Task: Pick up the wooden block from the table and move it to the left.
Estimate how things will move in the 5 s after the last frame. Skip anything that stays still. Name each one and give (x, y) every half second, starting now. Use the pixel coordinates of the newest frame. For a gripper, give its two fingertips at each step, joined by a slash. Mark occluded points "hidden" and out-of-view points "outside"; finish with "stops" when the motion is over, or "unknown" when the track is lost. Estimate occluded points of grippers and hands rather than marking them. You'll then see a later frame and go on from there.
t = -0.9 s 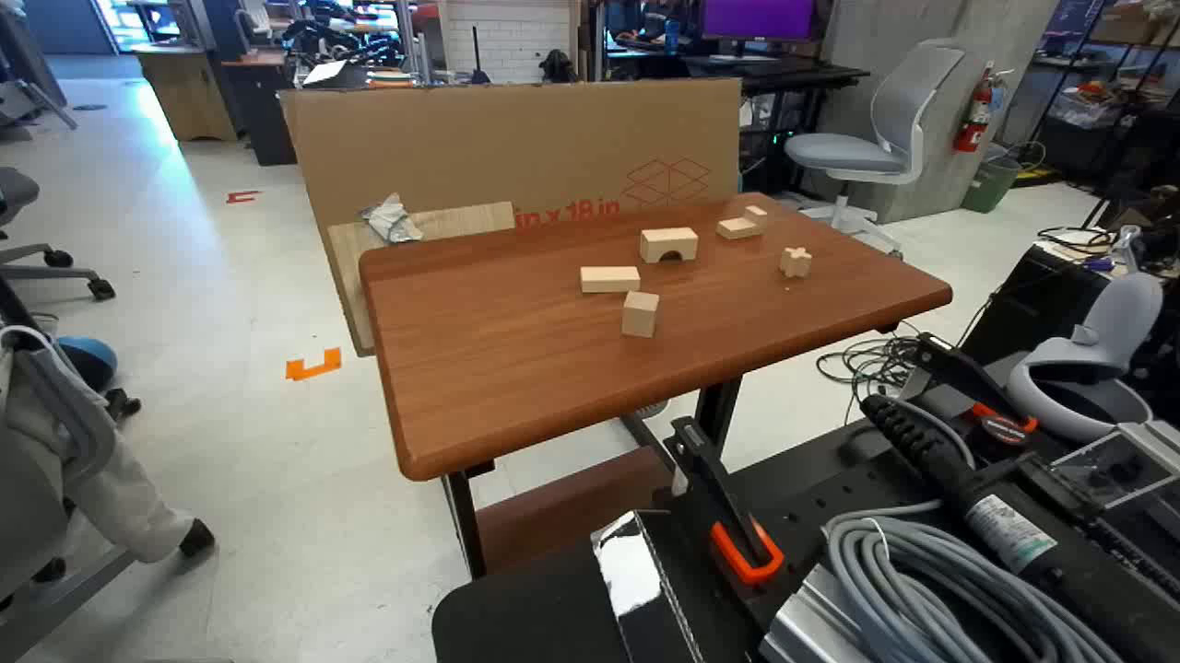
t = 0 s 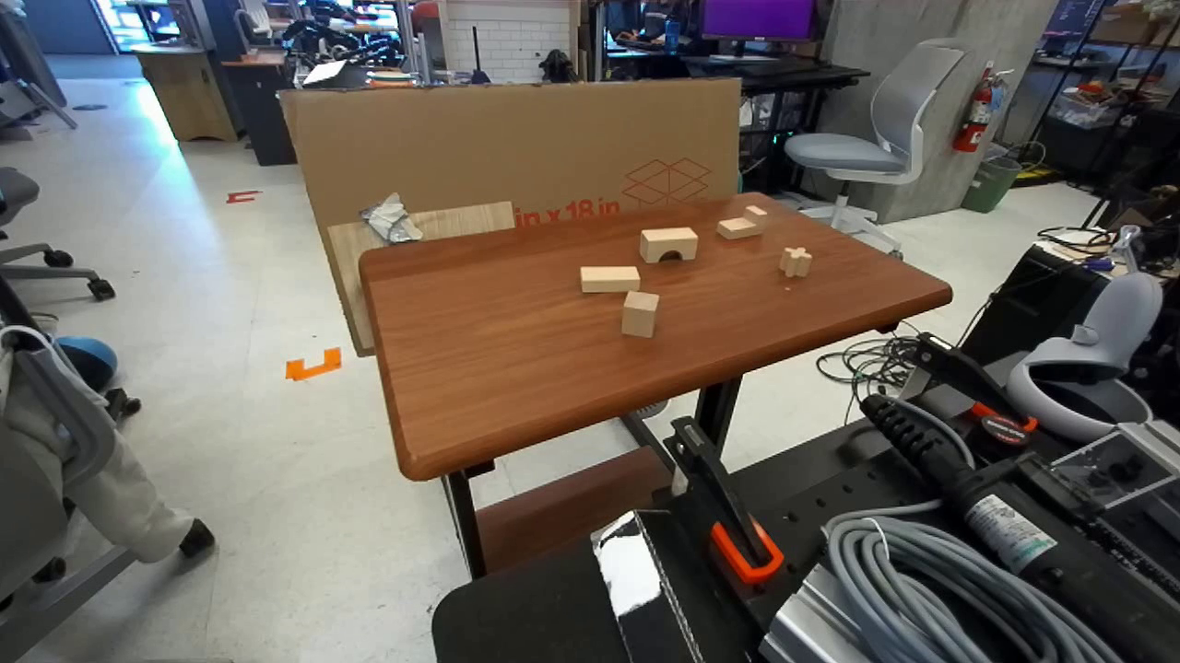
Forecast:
gripper: outside outside outside outside (788, 70)/(716, 59) (725, 156)/(660, 149) (706, 201)/(640, 196) (712, 224)/(642, 224) (722, 219)/(650, 222) (716, 222)/(646, 225) (707, 241)/(639, 245)

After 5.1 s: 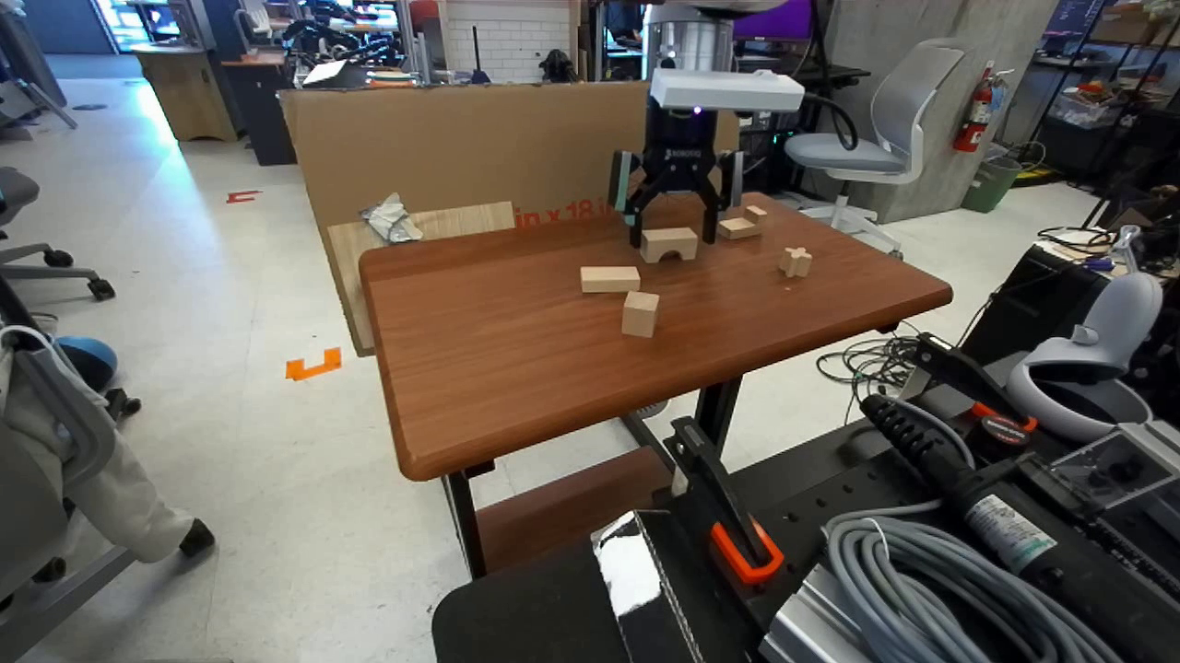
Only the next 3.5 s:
wooden arch block: (669, 245) (669, 236) (643, 188) (601, 182) (571, 213) (571, 253) stops
gripper: (706, 244)/(639, 249) (690, 248)/(644, 252) (680, 199)/(633, 205) (615, 189)/(565, 195) (590, 224)/(540, 232) (590, 264)/(543, 274) (587, 265)/(540, 275) (598, 253)/(532, 266)

